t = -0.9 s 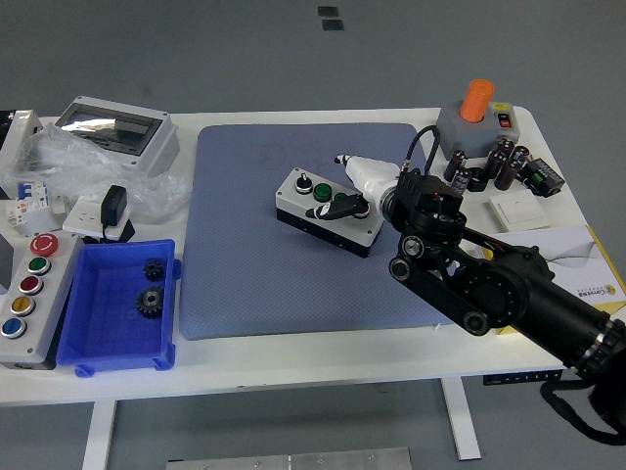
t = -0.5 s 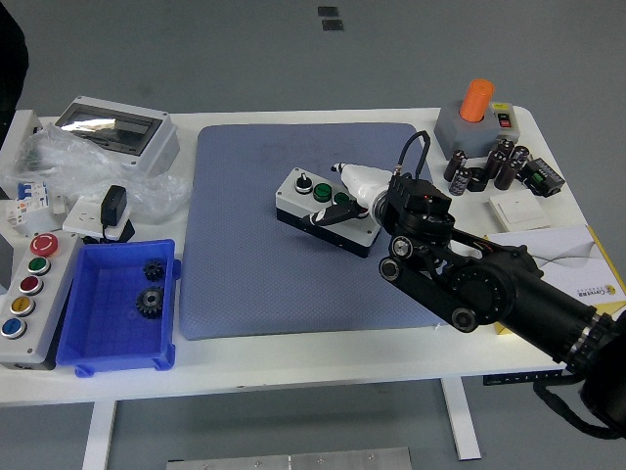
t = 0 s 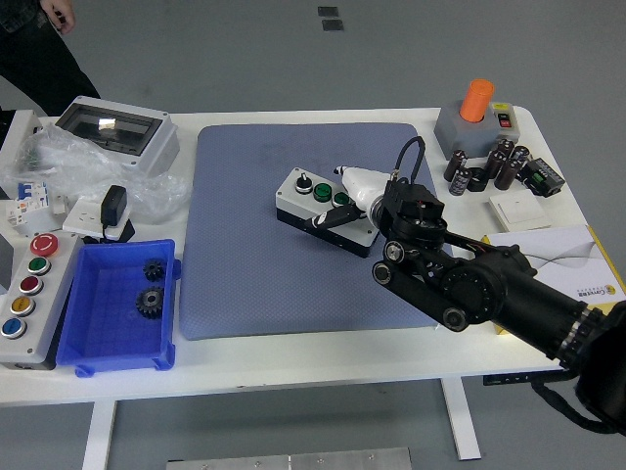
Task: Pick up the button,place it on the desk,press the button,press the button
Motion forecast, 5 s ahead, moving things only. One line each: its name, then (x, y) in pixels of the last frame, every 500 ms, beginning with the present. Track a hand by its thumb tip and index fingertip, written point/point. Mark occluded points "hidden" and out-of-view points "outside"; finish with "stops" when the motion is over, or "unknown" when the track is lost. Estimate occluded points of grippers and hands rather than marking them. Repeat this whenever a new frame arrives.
grey four-button control box: (329, 211) (326, 215) (326, 217) (323, 206) (328, 180) (320, 211) (325, 227) (331, 231) (337, 232) (340, 233) (344, 232)
five-button control box with red emergency stop: (34, 300) (34, 300) (34, 300) (34, 300) (34, 300) (14, 278) hidden (14, 278) (33, 297) stops
right white robot hand: (305, 225)/(335, 170) (321, 235)/(329, 175) (321, 237)/(328, 181) (320, 227)/(325, 168) (325, 208)/(320, 141) (323, 238)/(306, 174) (332, 253)/(307, 196) (338, 256)/(313, 199) (343, 256)/(318, 199) (345, 256)/(316, 194) (349, 253)/(320, 194)
human hand on the left: (59, 26)/(66, 31) (161, 75)/(169, 84) (172, 97)/(182, 101) (44, 62)/(56, 68) (23, 270)/(61, 287) (2, 245)/(31, 262) outside (2, 240)/(17, 256) (8, 262)/(28, 281) outside outside

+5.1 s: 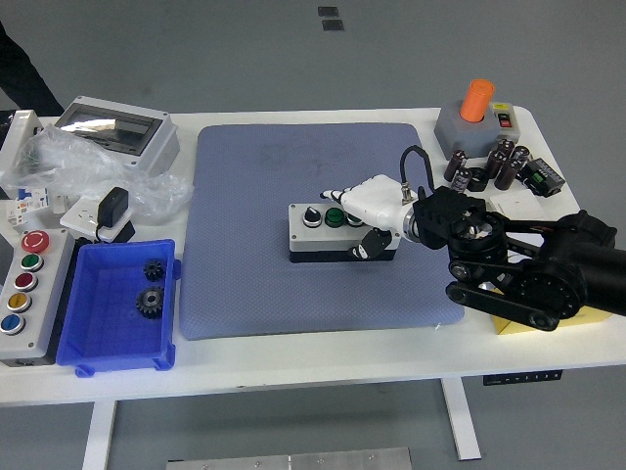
right white robot hand: (350, 253)/(321, 195) (347, 237)/(318, 181) (353, 233)/(323, 178) (408, 233)/(383, 178) (405, 244)/(379, 203) (402, 239)/(382, 213) (404, 238)/(385, 213) (402, 225)/(388, 196) (388, 170)/(388, 116) (408, 136)/(424, 75) outside

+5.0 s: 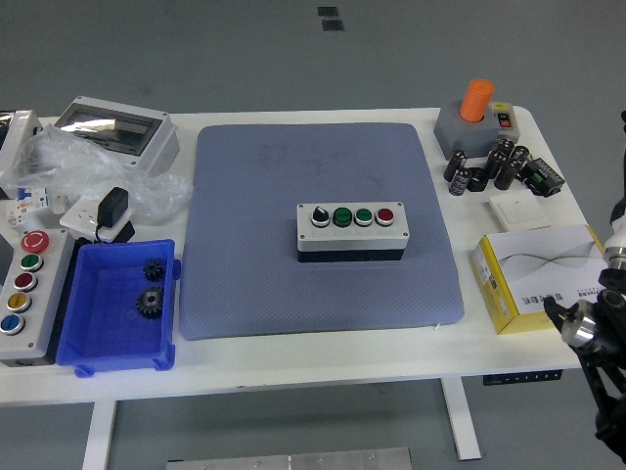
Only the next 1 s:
right white robot hand: outside (605, 210)/(615, 95) (573, 225)/(595, 99)

